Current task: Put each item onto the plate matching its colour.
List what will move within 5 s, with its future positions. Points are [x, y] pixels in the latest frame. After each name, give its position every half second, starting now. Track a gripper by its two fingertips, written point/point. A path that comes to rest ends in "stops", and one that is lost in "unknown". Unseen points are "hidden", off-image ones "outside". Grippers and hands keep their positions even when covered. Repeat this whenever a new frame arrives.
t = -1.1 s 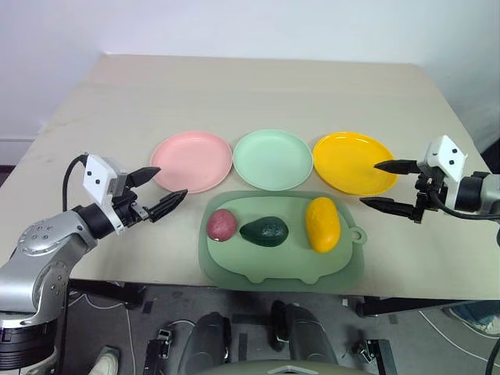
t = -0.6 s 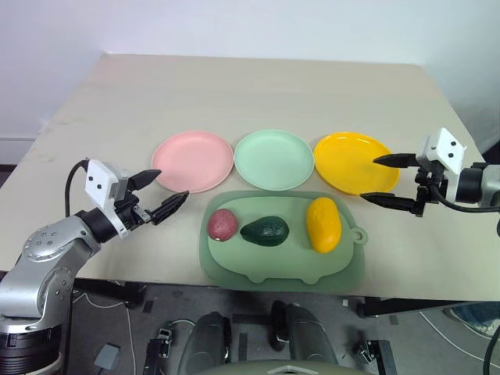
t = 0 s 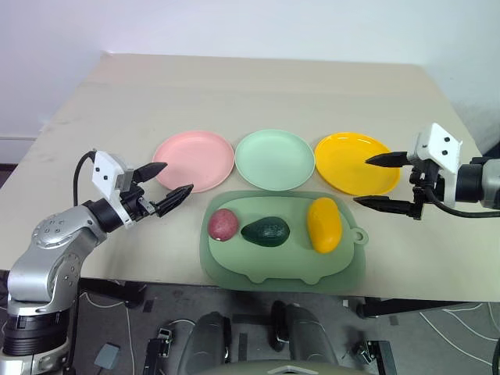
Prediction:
yellow mango: [325, 225] [325, 225] [325, 225] [325, 225] [335, 205] [352, 172] [361, 158] stops
left gripper: [167, 164]/[194, 185] [178, 161]/[202, 184] [178, 162]/[202, 184] [177, 164]/[202, 185] [177, 164]/[202, 186] [176, 165]/[201, 186] [175, 160]/[200, 182] [173, 158]/[198, 181] [172, 155]/[197, 179] [181, 159]/[204, 184] [181, 158]/[204, 183]
right gripper: [365, 162]/[353, 198] [354, 193]/[336, 215] [339, 206]/[325, 220] [323, 216]/[315, 220] [327, 200]/[320, 203] [341, 171]/[334, 174] [350, 154]/[343, 163] [346, 148]/[339, 171] [319, 165]/[318, 206] [285, 210]/[285, 250] [270, 214]/[267, 250]

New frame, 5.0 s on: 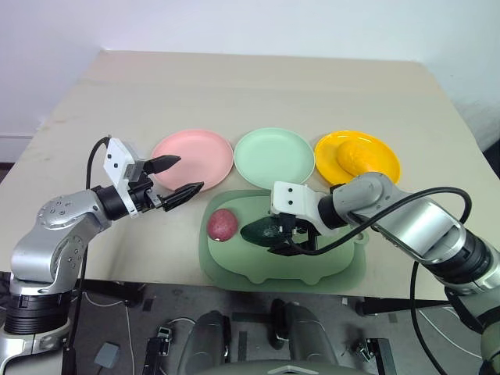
dark green avocado: [266, 232] [265, 230] [268, 216] [272, 156] [263, 148] [260, 149] [260, 148] stops
reddish passion fruit: [222, 225] [222, 225] [222, 225] [222, 225] [222, 225] [222, 225] [221, 226] [220, 226] [204, 202] [176, 161] [178, 162]
left gripper: [181, 158]/[204, 183] [187, 171]/[206, 198] [187, 183]/[204, 212] [178, 180]/[197, 208] [185, 185]/[201, 216] [204, 194]/[210, 227] [215, 201]/[218, 233] [219, 209]/[222, 239] [201, 186]/[212, 213] [169, 145]/[191, 167] [173, 138]/[196, 159]
right gripper: [270, 214]/[267, 250] [269, 217]/[266, 245] [272, 203]/[267, 229] [281, 143]/[274, 168] [290, 131]/[279, 160] [306, 124]/[291, 157] [310, 139]/[296, 173] [312, 157]/[301, 192] [303, 179]/[298, 219] [295, 192]/[291, 233] [301, 194]/[296, 232]

